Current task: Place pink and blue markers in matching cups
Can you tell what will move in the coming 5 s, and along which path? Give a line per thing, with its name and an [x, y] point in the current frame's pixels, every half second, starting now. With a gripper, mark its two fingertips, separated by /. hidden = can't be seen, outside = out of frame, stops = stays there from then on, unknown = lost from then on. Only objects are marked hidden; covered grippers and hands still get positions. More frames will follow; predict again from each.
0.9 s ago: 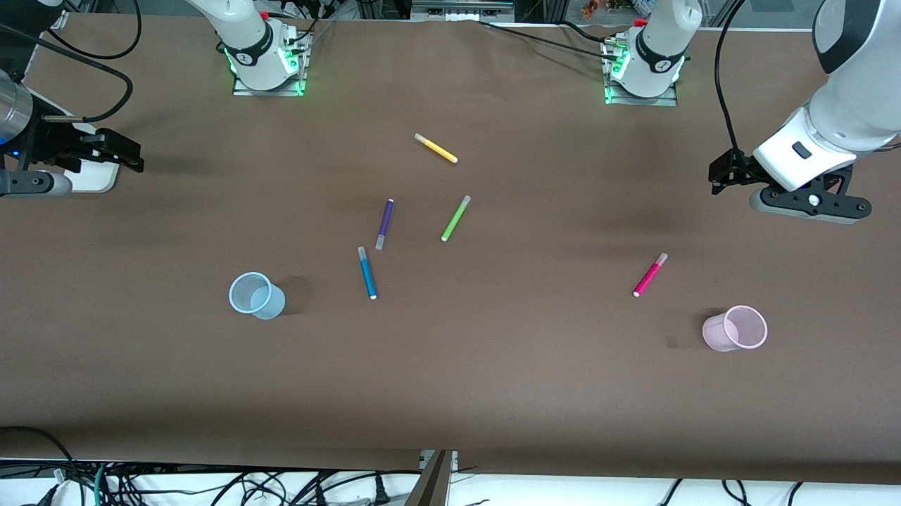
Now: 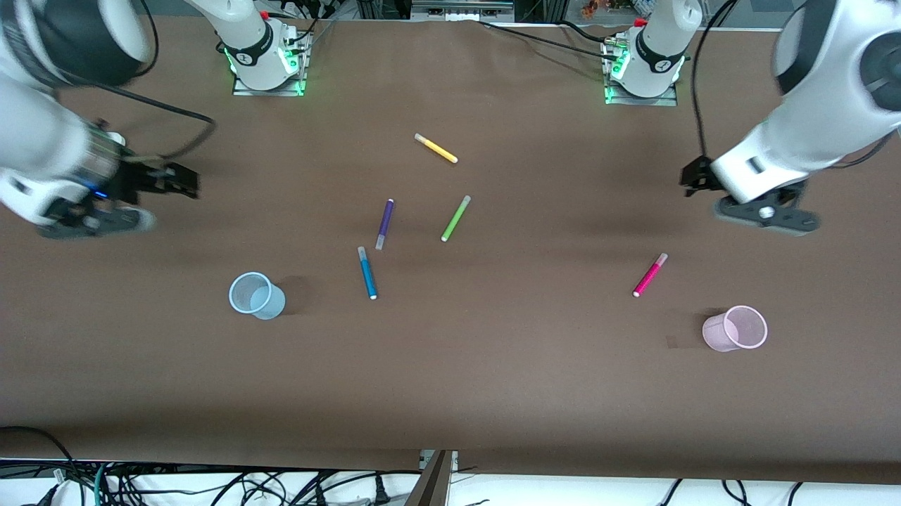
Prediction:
blue marker: [367, 273] [367, 273] [367, 273] [367, 273] [367, 273] [367, 274] [366, 276] [364, 279] [328, 283] [242, 276] [184, 277]
pink marker: [649, 274] [649, 274] [649, 274] [649, 274] [649, 274] [655, 282] [685, 288] [716, 293] [774, 303] [785, 323] [762, 325]
robot's left gripper: [689, 192]/[742, 203] [628, 216]/[670, 231] [639, 232]/[672, 254] [652, 244]/[681, 267] [649, 255]/[665, 268] [657, 266]/[662, 271] [694, 271]/[700, 277] [728, 275]/[733, 282] [800, 289]/[805, 297] [808, 316]/[810, 325] [787, 315]/[789, 327]
robot's right gripper: [141, 201]/[195, 195] [261, 249]/[306, 234] [315, 261]/[356, 248] [332, 270]/[370, 259] [334, 268]/[370, 258] [336, 266]/[369, 257] [349, 262]/[365, 257] [355, 261]/[361, 259] [320, 268]/[325, 265] [214, 262]/[220, 256] [164, 276]/[168, 269]

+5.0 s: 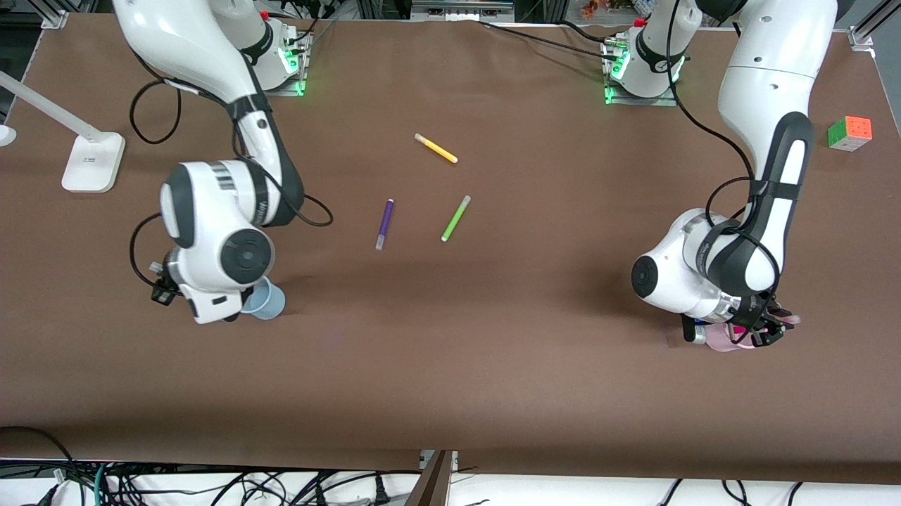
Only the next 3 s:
blue marker: [183, 277] [211, 284] [218, 287] hidden hidden [252, 292] [252, 292]
pink marker: [763, 325] [741, 326] stops
robot's left gripper: [787, 316]/[789, 326] [759, 290]/[775, 327] [710, 259]/[749, 292] [710, 232]/[763, 251] [727, 196]/[780, 200] [732, 192]/[786, 196] [735, 191]/[790, 194]
robot's right gripper: [164, 276]/[168, 269] [193, 283]/[196, 276] [203, 289]/[205, 283] [204, 304]/[212, 280] [190, 307]/[226, 272] [152, 282]/[207, 263] [146, 214]/[198, 216]

